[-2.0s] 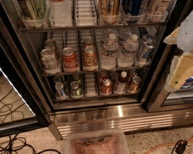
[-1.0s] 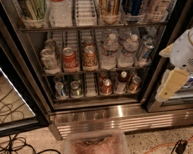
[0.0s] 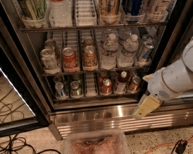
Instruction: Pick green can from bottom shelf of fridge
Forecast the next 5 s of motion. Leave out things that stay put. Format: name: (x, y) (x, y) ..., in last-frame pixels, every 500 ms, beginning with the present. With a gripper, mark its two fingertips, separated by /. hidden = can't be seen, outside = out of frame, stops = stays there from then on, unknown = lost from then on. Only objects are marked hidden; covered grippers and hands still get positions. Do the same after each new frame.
robot gripper with yellow fingers: (143, 78)/(134, 117) (139, 83)/(128, 119) (133, 95)/(120, 125) (128, 104)/(113, 130) (127, 104)/(112, 130) (121, 106)/(107, 132) (113, 107)/(100, 134) (111, 105)/(98, 132) (105, 99)/(93, 126) (98, 96)/(86, 123) (90, 93)/(79, 119)

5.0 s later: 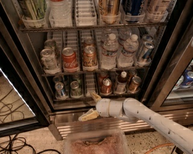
robot gripper with yellow fingers: (90, 93)/(79, 119) (89, 91)/(77, 118) (85, 88)/(72, 114) (82, 86)/(67, 111) (82, 86)/(65, 109) (82, 85)/(63, 108) (81, 84)/(61, 106) (81, 85)/(63, 100) (80, 85)/(69, 93) stops

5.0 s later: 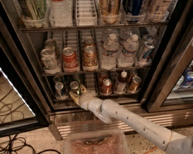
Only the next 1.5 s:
green soda can: (76, 89) (76, 88) (77, 90) (77, 93)
robot gripper with yellow fingers: (81, 85)/(70, 92) (81, 84)/(69, 91) (81, 84)/(70, 94) (81, 86)/(72, 98)

